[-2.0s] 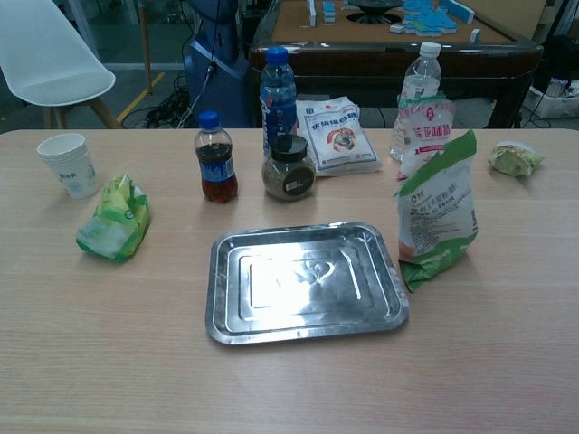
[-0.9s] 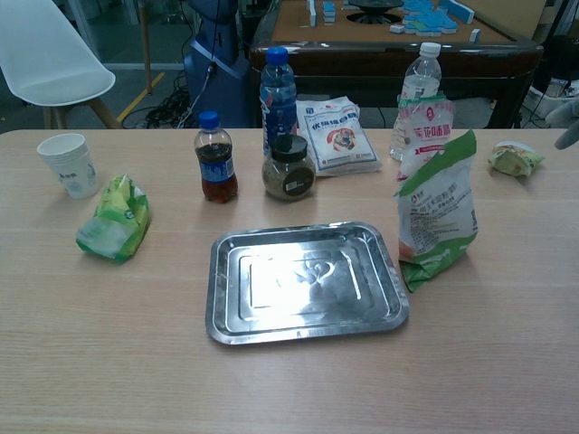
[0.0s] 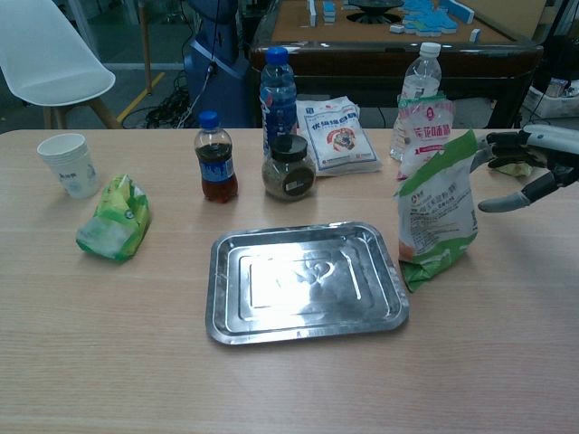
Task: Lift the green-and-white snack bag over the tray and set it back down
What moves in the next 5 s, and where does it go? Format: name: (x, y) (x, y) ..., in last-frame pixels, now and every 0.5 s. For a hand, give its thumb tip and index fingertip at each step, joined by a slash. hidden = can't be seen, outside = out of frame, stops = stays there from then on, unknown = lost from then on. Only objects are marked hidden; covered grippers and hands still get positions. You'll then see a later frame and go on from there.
green-and-white snack bag: (438, 212) (431, 219) (441, 223) (432, 225) (455, 216) (448, 182) (403, 172) (391, 198) (358, 205) (377, 193) (400, 196)
five-fingered robot hand: (479, 206)/(467, 173) (458, 237)/(434, 195) (489, 258)/(461, 208) (464, 254)/(446, 214) (477, 217)/(468, 197) (466, 179)/(458, 160) (413, 157)/(408, 140) (386, 184)/(371, 170) (354, 194)/(338, 179) (381, 187)/(373, 169) (413, 196)/(410, 175)

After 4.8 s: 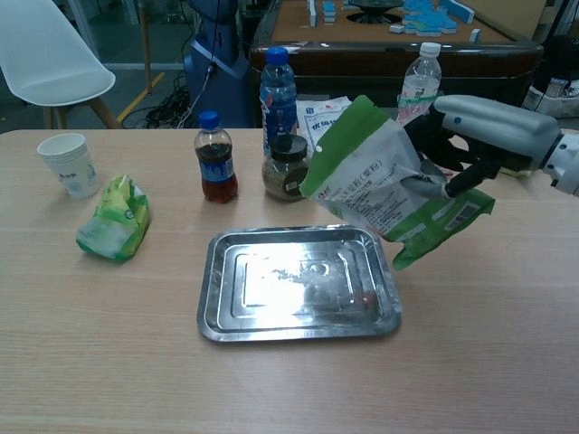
green-and-white snack bag: (389, 184) (415, 214) (418, 224) (423, 236) (440, 256) (458, 261) (450, 250) (452, 250) (467, 250) (470, 231) (441, 231)
five-fingered robot hand: (402, 183)/(398, 163) (430, 216)/(429, 193) (430, 225)/(430, 203) (433, 238)/(434, 215) (451, 262)/(451, 237) (478, 276)/(468, 233) (482, 285)/(451, 181) (441, 263)/(431, 184) (448, 238)/(440, 200) (461, 217)/(455, 184) (436, 217)/(431, 184)

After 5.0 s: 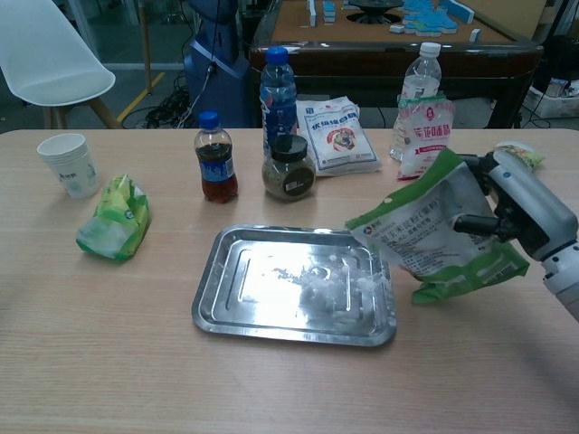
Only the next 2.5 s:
green-and-white snack bag: (441, 231) (433, 241) (450, 242) stops
five-fingered robot hand: (436, 217)/(431, 184) (421, 214)/(402, 189) (460, 213)/(438, 143) (519, 208)/(489, 125) outside outside

